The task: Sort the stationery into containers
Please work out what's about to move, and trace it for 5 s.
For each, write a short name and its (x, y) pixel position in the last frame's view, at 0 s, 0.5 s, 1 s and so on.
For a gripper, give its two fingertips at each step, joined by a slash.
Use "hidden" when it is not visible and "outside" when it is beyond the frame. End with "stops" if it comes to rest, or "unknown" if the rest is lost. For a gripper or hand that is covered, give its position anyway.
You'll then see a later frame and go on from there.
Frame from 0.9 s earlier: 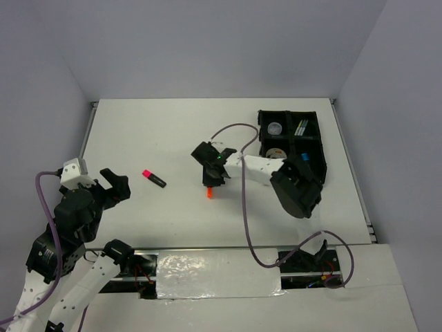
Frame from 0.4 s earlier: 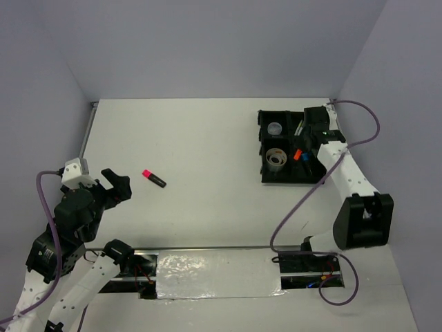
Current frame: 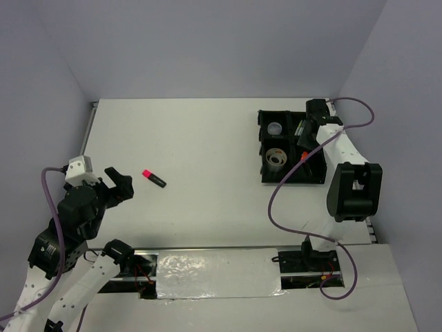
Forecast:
orange-capped black highlighter: (307, 150) hidden (302, 165) stops
pink-capped black highlighter: (154, 178) (154, 178) (154, 178) hidden hidden (270, 120) hidden (306, 165) stops
robot's left gripper: (104, 184)/(130, 176) (102, 185)/(127, 174) (90, 190)/(114, 175) (94, 187)/(119, 174) (95, 186)/(120, 173) (100, 185)/(125, 174) (103, 183)/(128, 173) (104, 182)/(130, 172) (84, 176)/(112, 163) (62, 189)/(93, 177) (66, 192)/(96, 181)
robot's right gripper: (304, 148)/(313, 152) (222, 147)/(244, 144) (147, 184)/(163, 169) (151, 186)/(164, 172) (156, 185)/(160, 181) (262, 129)/(268, 130) (314, 151)/(320, 154) (301, 147)/(322, 156) (320, 164)/(347, 170) (330, 186)/(360, 189) (333, 186)/(363, 190)

